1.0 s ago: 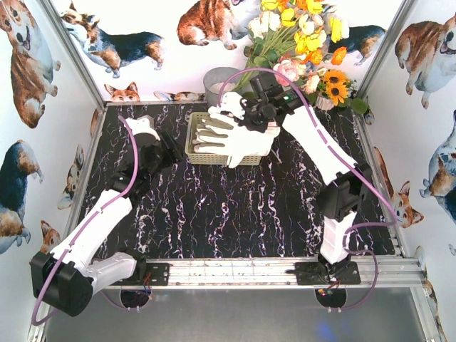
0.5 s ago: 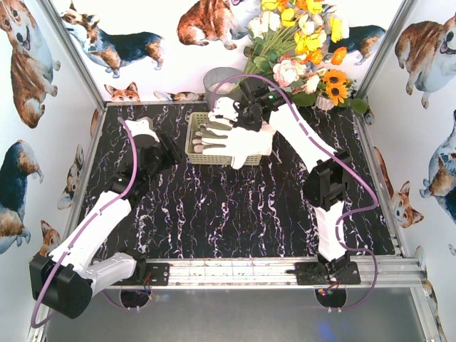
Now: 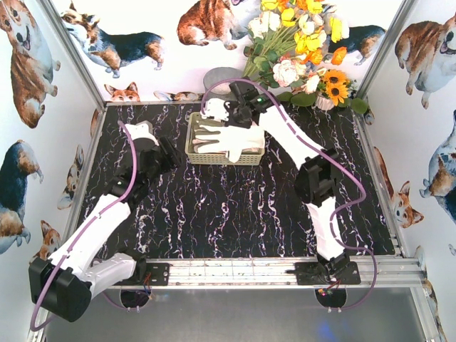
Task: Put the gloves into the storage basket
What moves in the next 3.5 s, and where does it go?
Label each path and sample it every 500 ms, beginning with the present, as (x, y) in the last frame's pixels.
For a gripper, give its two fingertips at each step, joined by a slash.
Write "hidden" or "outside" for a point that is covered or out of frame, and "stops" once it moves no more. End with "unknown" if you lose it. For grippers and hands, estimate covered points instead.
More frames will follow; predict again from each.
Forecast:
robot's left gripper: (167, 157)/(180, 153) (166, 159)/(178, 155) (165, 161)/(177, 156) (163, 163)/(176, 158) (151, 161)/(174, 155) (138, 166)/(164, 162) (125, 183)/(150, 178) (133, 168)/(156, 167)
robot's right gripper: (239, 122)/(239, 122) (235, 124)/(235, 124) (233, 127)/(233, 127) (229, 127)/(232, 118) (230, 114)/(240, 101) (284, 155)/(310, 147) (308, 176)/(332, 177) (296, 176)/(319, 175)

